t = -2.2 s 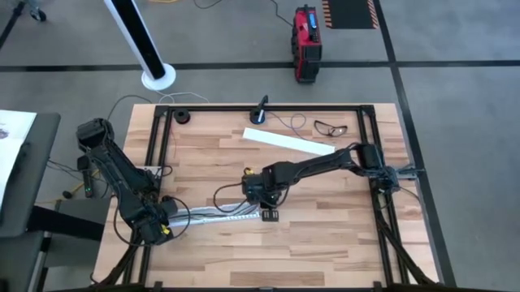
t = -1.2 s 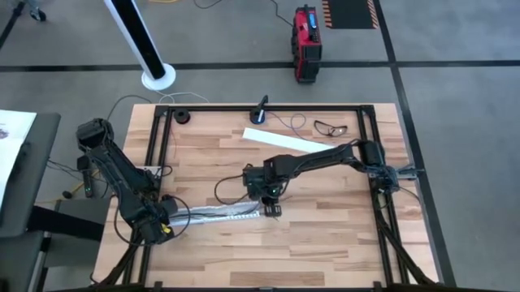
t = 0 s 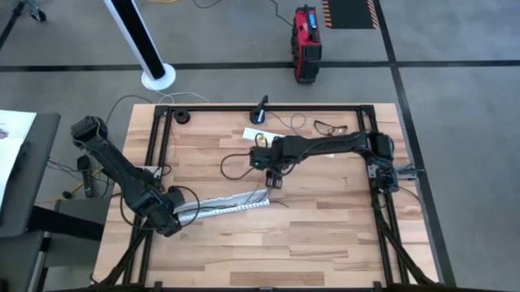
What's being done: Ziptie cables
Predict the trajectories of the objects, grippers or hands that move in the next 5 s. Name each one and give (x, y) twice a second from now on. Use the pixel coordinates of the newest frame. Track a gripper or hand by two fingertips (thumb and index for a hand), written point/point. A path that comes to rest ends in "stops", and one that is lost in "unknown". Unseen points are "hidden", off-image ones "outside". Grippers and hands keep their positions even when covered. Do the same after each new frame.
left gripper: (179, 219)/(176, 213) (178, 219)/(176, 212) (178, 218)/(176, 212) (178, 218)/(175, 211) (178, 216)/(175, 210) (179, 215)/(175, 208) (179, 215)/(175, 208) (179, 215)/(175, 208) (180, 213)/(176, 207) (180, 212)/(177, 206) (183, 209)/(180, 202)
right gripper: (269, 183)/(268, 176) (267, 185)/(267, 179) (266, 188)/(265, 181) (266, 188)/(265, 182) (267, 186)/(268, 181) (269, 184)/(271, 179) (262, 188)/(261, 182) (256, 191)/(252, 184) (261, 197)/(259, 190) (266, 202)/(266, 196) (270, 207)/(270, 201)

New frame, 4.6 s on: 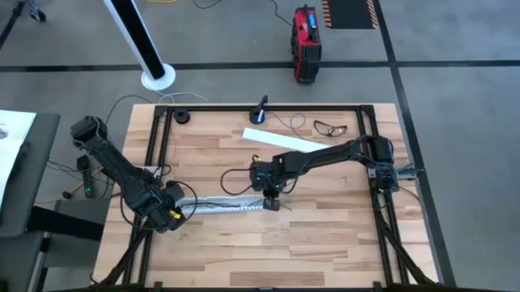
white slotted cable duct: (226, 204) (229, 204) (239, 197) (242, 194) stops
bundle of thin cables: (232, 204) (236, 204) (245, 197) (249, 194) stops
left gripper: (180, 212)/(177, 205) (184, 208)/(180, 201) (190, 207)/(180, 195) (192, 205)/(180, 193) (199, 174)/(192, 168) (194, 143)/(186, 137) (214, 168)/(209, 157) (225, 189)/(222, 177) (225, 193)/(224, 183) stops
right gripper: (267, 203)/(267, 197) (271, 208)/(271, 202) (281, 207)/(281, 200) (289, 204)/(291, 191) (297, 195)/(301, 179) (307, 189)/(310, 174) (297, 201)/(297, 190) (297, 202)/(299, 192) (300, 199)/(301, 189) stops
human hand: outside outside outside outside outside (458, 45)/(457, 49) (448, 51)/(449, 57) outside outside outside outside

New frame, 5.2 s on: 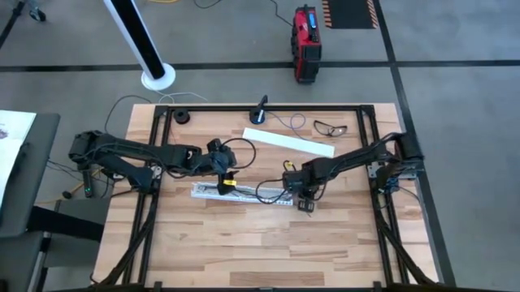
bundle of thin cables: (249, 194) (249, 194) (249, 194) (252, 191) (254, 191) (254, 191) (256, 191) (259, 193) stops
left gripper: (224, 193)/(223, 185) (224, 192)/(223, 185) (224, 192)/(223, 185) (224, 192)/(223, 184) (223, 192)/(222, 184) (222, 192)/(221, 184) (224, 193)/(223, 185) (230, 196)/(230, 188) (234, 200)/(234, 191) stops
right gripper: (297, 199)/(299, 191) (296, 199)/(298, 192) (294, 203)/(296, 198) (298, 199)/(299, 194) (301, 195)/(303, 191) (302, 196)/(304, 192) (303, 198)/(305, 194) (307, 203)/(308, 199) (321, 205)/(321, 196) (323, 196)/(327, 181) (305, 179)/(306, 167)

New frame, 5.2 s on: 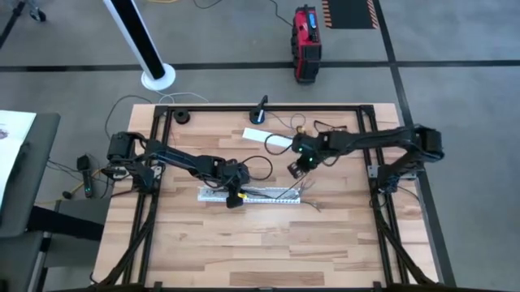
right gripper: (295, 173)/(292, 164) (295, 192)/(295, 182) (293, 187)/(293, 178) (293, 196)/(295, 188) (293, 198)/(295, 191) (293, 201)/(294, 195) (291, 200)/(292, 195) (289, 195)/(290, 190) (286, 189)/(287, 184) (284, 180)/(286, 175) (289, 182)/(288, 175)

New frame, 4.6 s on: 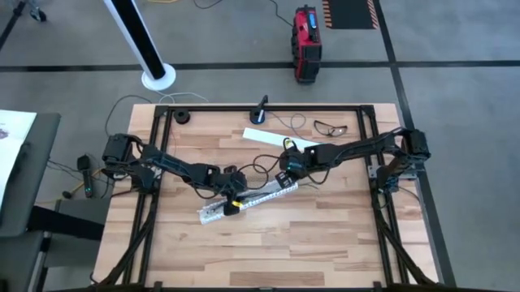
right gripper: (284, 178)/(285, 174) (290, 182)/(288, 175) (290, 187)/(288, 179) (290, 190)/(288, 181) (290, 191)/(288, 181) (290, 192)/(289, 182) (290, 193)/(290, 183) (290, 191)/(289, 182) stops

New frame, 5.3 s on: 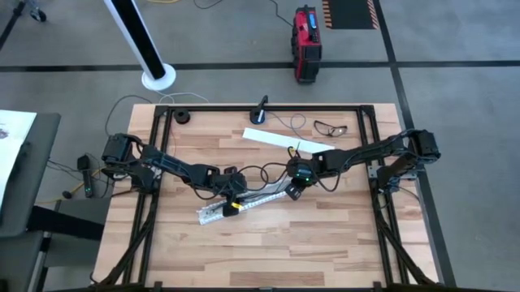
right gripper: (292, 188)/(292, 182) (292, 186)/(292, 180) (298, 192)/(299, 183) (304, 198)/(305, 187) (304, 198)/(304, 186) (303, 199)/(302, 186) (302, 202)/(301, 189) stops

